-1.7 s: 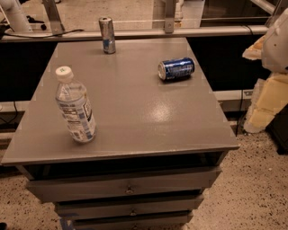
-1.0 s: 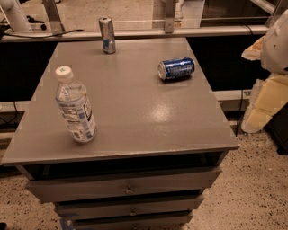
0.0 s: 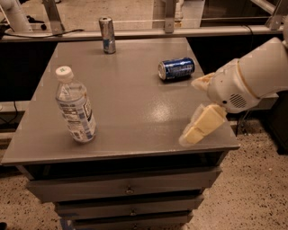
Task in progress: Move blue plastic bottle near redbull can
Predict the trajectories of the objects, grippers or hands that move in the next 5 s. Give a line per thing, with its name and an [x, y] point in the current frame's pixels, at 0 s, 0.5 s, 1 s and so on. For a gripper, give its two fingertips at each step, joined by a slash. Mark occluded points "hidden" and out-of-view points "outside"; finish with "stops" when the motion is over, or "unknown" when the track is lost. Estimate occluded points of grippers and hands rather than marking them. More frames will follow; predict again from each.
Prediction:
clear plastic water bottle: [76, 106] [76, 106] [76, 106] [76, 106] [76, 106] [76, 106] [76, 106] [73, 107] [70, 109] [82, 101] [94, 91]
robot gripper: [182, 142]/[192, 84] [157, 140]/[173, 83] [133, 137]/[155, 82] [130, 137]/[152, 82] [108, 136]/[132, 81] [79, 137]/[107, 81] [54, 140]/[86, 81] [46, 133]/[74, 87] [50, 120]/[67, 95] [63, 110]/[79, 87] [76, 100]/[90, 79]

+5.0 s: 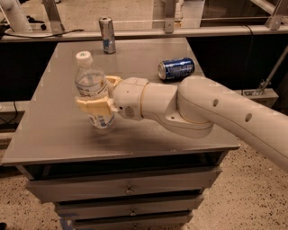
clear plastic water bottle: [94, 91] [107, 77] [117, 57] [122, 39] [118, 29] [120, 28] [122, 28] [123, 27] [122, 28] stops
robot gripper: [76, 100]/[90, 79] [90, 87]/[104, 65] [102, 65]/[115, 47] [107, 44]/[119, 30] [104, 34]/[116, 20] [106, 33]/[117, 20] [109, 31]/[119, 19] [110, 31]/[120, 19] [110, 31]/[119, 20] stops

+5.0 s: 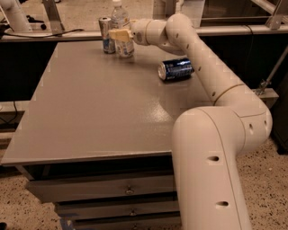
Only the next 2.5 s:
robot gripper: [108, 33]/[120, 20] [107, 39]/[131, 20] [112, 38]/[144, 16] [124, 38]/[157, 12] [141, 42]/[174, 9] [167, 53]/[195, 10]

